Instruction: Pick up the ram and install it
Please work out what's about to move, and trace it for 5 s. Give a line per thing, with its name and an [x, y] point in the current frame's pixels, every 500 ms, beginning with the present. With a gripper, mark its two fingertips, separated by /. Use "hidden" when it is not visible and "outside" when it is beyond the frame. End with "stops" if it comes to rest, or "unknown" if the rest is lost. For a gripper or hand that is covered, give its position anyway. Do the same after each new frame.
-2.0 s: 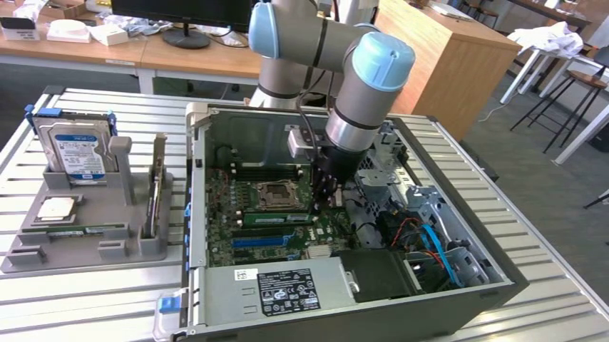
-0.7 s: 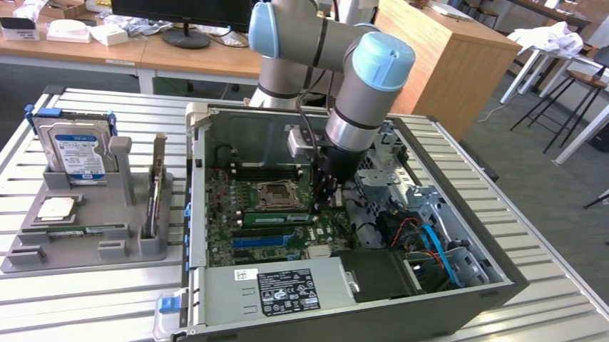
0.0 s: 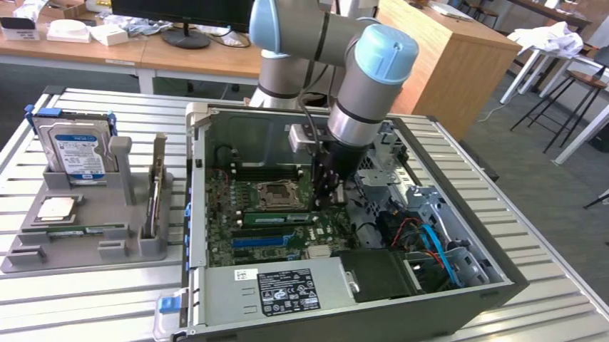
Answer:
gripper: [313, 209]/[314, 209] [315, 205]/[315, 205] [316, 202]/[316, 202] [316, 202]/[316, 202] [312, 202]/[312, 202] [304, 202]/[304, 202] [295, 203]/[295, 203] [287, 203]/[287, 203] [279, 203]/[279, 203] [273, 204]/[273, 204] [271, 204]/[271, 204]

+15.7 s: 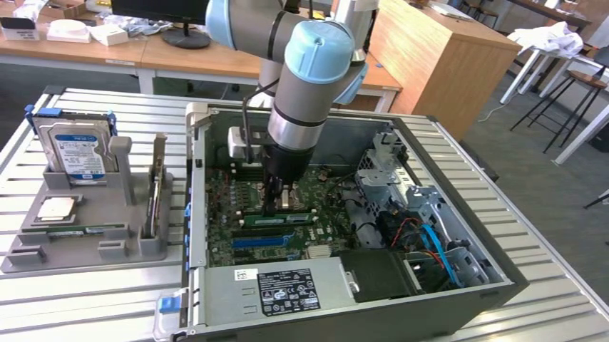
gripper: [267, 214]/[267, 214] [267, 215]/[267, 215] [267, 215]/[267, 215] [267, 214]/[267, 215] [267, 212]/[267, 212] [268, 208]/[268, 208] [270, 203]/[270, 203] [271, 198]/[271, 198] [272, 194]/[272, 194] [272, 191]/[272, 191] [273, 188]/[273, 188]

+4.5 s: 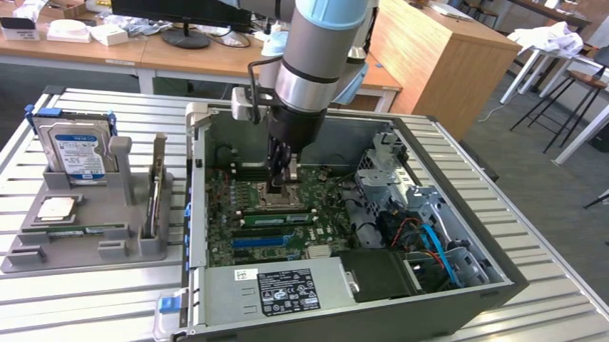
gripper: [272, 191]/[272, 191] [273, 188]/[273, 188] [274, 184]/[274, 184] [275, 179]/[275, 179] [276, 175]/[276, 175] [277, 171]/[277, 171] [277, 168]/[277, 168] [277, 168]/[277, 168] [278, 168]/[278, 168] [283, 168]/[283, 168] [289, 168]/[289, 169]

